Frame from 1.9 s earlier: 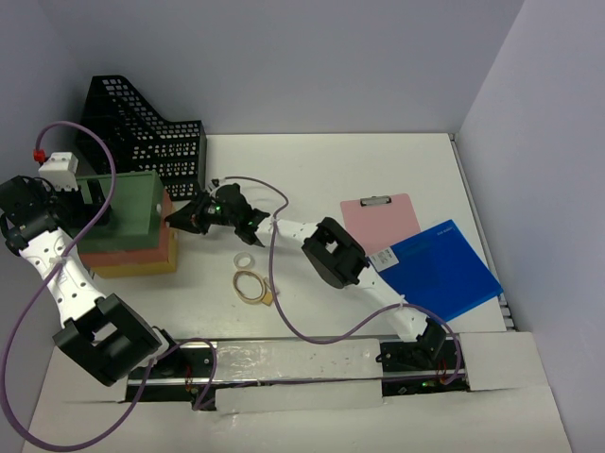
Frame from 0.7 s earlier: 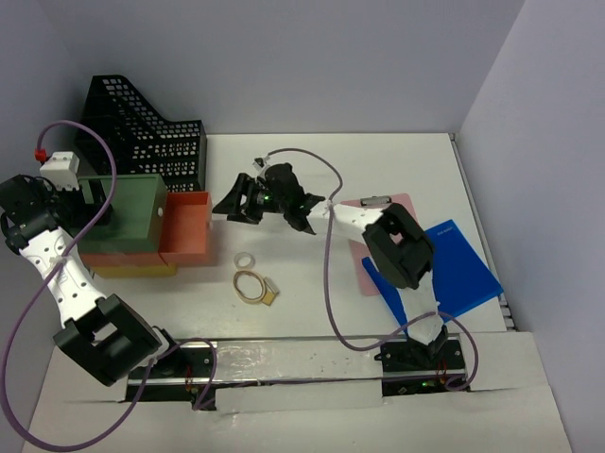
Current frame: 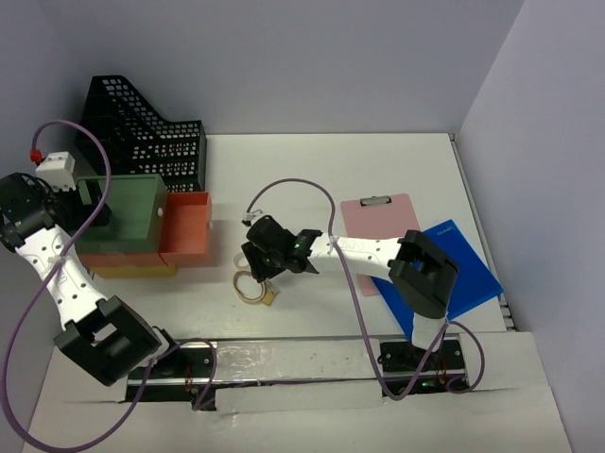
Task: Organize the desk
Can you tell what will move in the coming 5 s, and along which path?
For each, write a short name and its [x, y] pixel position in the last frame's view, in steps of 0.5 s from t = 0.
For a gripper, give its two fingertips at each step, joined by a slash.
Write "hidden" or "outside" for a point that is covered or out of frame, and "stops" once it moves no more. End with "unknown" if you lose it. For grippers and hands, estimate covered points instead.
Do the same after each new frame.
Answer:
large beige tape roll: [250, 286] [247, 287] [245, 287] [258, 283] [229, 260] [201, 236] [177, 218] stops
grey-white eraser: [271, 286] [268, 284] [272, 289] [286, 290] stops
small tan eraser: [268, 297] [268, 298] [268, 298] [281, 301] stops
robot's right gripper: [254, 275]/[266, 268] [251, 278]/[260, 273] [254, 280]/[255, 279] [266, 273]/[266, 273] [176, 192]/[176, 192] [187, 212]/[190, 212] [185, 220]/[193, 219] [219, 214]/[230, 212] [241, 252]/[250, 249] [238, 254]/[245, 252] [244, 265]/[251, 263]

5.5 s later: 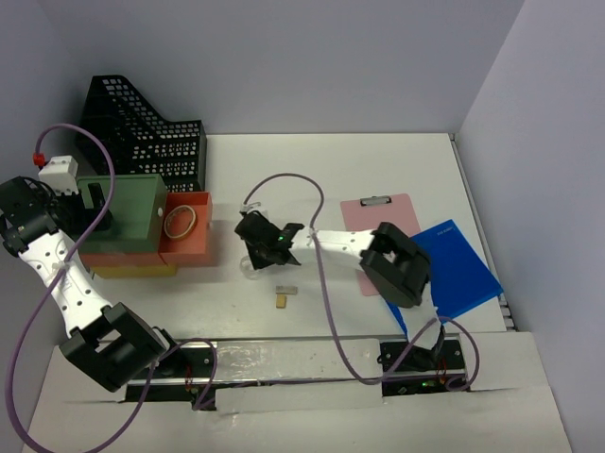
orange drawer: [164, 229] [164, 229] [164, 229] [164, 229] [164, 229] [164, 229] [163, 229] [148, 229] [135, 229] [124, 228] [119, 228]
large beige tape roll: [180, 222] [180, 222] [180, 222] [180, 222] [180, 222] [180, 222] [178, 222] [166, 223] hidden hidden hidden
small clear tape roll: [251, 267] [209, 199] [186, 208] [187, 228] [192, 247] [193, 249] [191, 249] [174, 249] hidden hidden hidden
robot's left gripper: [73, 217]/[110, 214] [76, 219]/[113, 216] [77, 218]/[114, 215] [77, 218]/[114, 215] [74, 214]/[110, 210] [73, 212]/[108, 206] [71, 210]/[106, 205] [69, 208]/[105, 204] [69, 204]/[105, 201] stops
robot's right gripper: [257, 260]/[257, 260] [218, 184]/[218, 184] [194, 209]/[194, 209] [183, 222]/[201, 217] [242, 177]/[259, 174] [241, 201]/[252, 203] [208, 211]/[215, 215] [193, 210]/[196, 212] [179, 221]/[180, 223] [167, 209]/[168, 211] [165, 211]/[167, 212]

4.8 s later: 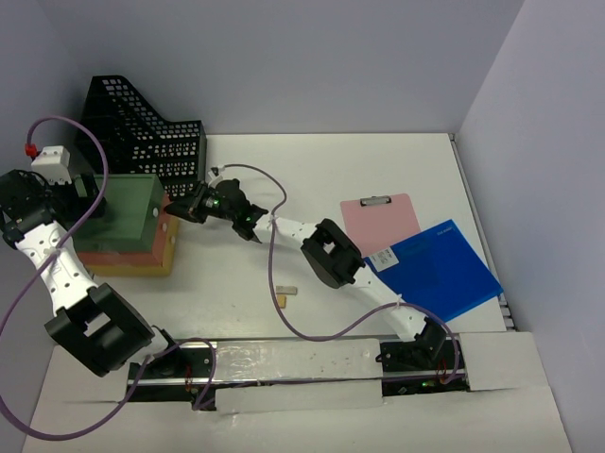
yellow drawer: [130, 243] [130, 243] [130, 243] [130, 243] [130, 243] [130, 243] [130, 243] [130, 243] [137, 243] [143, 243] [146, 243]
robot's right gripper: [165, 210]/[167, 212] [165, 210]/[167, 212] [194, 222]/[199, 227] [170, 236]/[176, 242] [170, 238]/[176, 245] [171, 237]/[176, 244] [171, 236]/[175, 241] [171, 236]/[174, 241] [173, 238]/[175, 241] [201, 235]/[201, 235] [218, 231]/[221, 233]

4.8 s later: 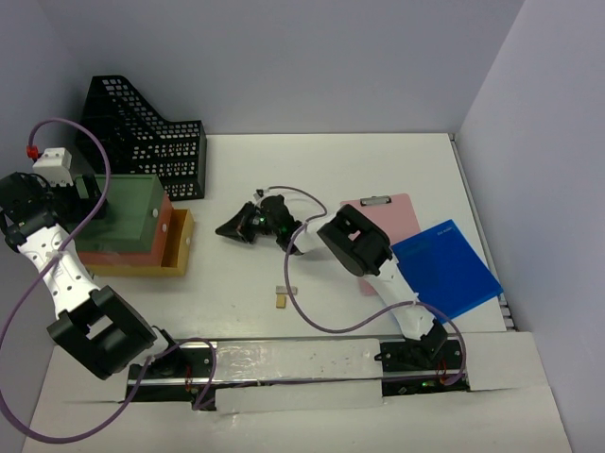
grey-white eraser: [286, 290] [286, 290] [286, 290] [286, 288] [286, 287] [219, 231] [180, 225] [172, 238] [174, 244] stops
robot's left gripper: [71, 202]/[107, 201] [72, 203]/[107, 201] [76, 207]/[111, 204] [77, 209]/[112, 205] stops
robot's right gripper: [216, 232]/[216, 232] [228, 214]/[242, 210] [272, 283]/[285, 266] [288, 294]/[297, 277] [290, 287]/[290, 286] [228, 232]/[230, 231] [180, 233]/[183, 234] [169, 243]/[172, 245] [163, 240]/[170, 244] [163, 239]/[171, 243] [162, 231]/[170, 233]

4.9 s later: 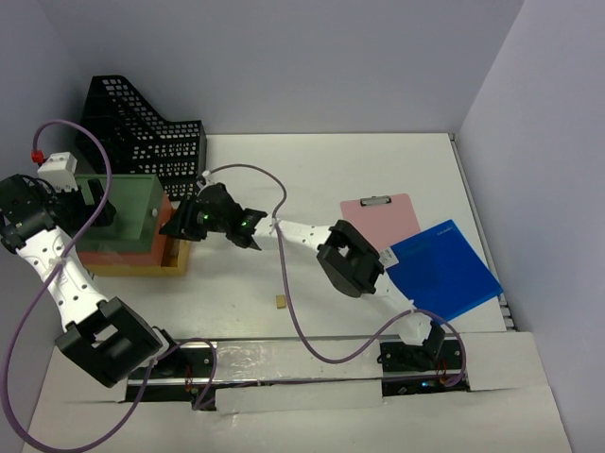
robot's left gripper: [80, 212]/[114, 209] [42, 163]/[85, 159] [225, 181]/[249, 207] [278, 285]/[281, 317] [278, 284]/[281, 316] [281, 288]/[282, 305] [281, 290]/[281, 301] [293, 293]/[298, 317] [290, 291]/[296, 307] [291, 296]/[293, 301] [255, 245]/[259, 249]
robot's right gripper: [160, 233]/[169, 235] [234, 194]/[243, 194] [320, 223]/[332, 226] [349, 228]/[360, 233] [349, 230]/[361, 235] [348, 234]/[360, 239] [348, 234]/[359, 239] [348, 236]/[359, 241] stops

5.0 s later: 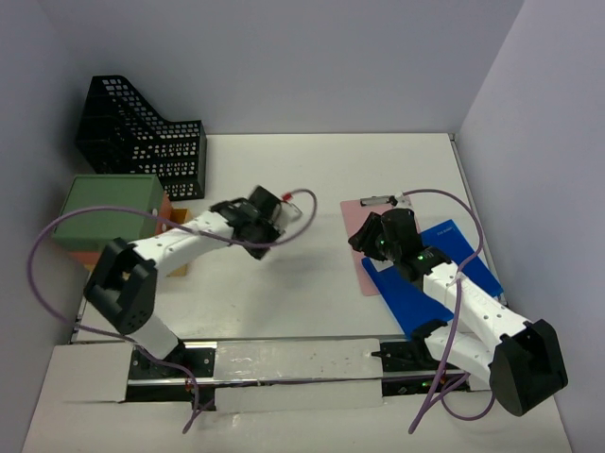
yellow drawer: [146, 243] [146, 243] [146, 243] [146, 243] [146, 243] [146, 243] [146, 243] [140, 243] [131, 243] stops
robot's left gripper: [261, 251]/[264, 255] [177, 214]/[183, 216] [169, 221]/[174, 223] [169, 227]/[182, 231] [182, 193]/[195, 197] [62, 186]/[96, 181] [37, 218]/[71, 208] [47, 205]/[77, 198] [53, 201]/[81, 195] stops
robot's right gripper: [351, 240]/[362, 244] [350, 237]/[361, 241] [351, 237]/[361, 241] [351, 237]/[361, 242] [339, 235]/[348, 238] [227, 220]/[234, 222] [188, 256]/[191, 259] [175, 252]/[178, 255] [166, 245]/[169, 248] [180, 247]/[184, 249] [247, 183]/[255, 184]

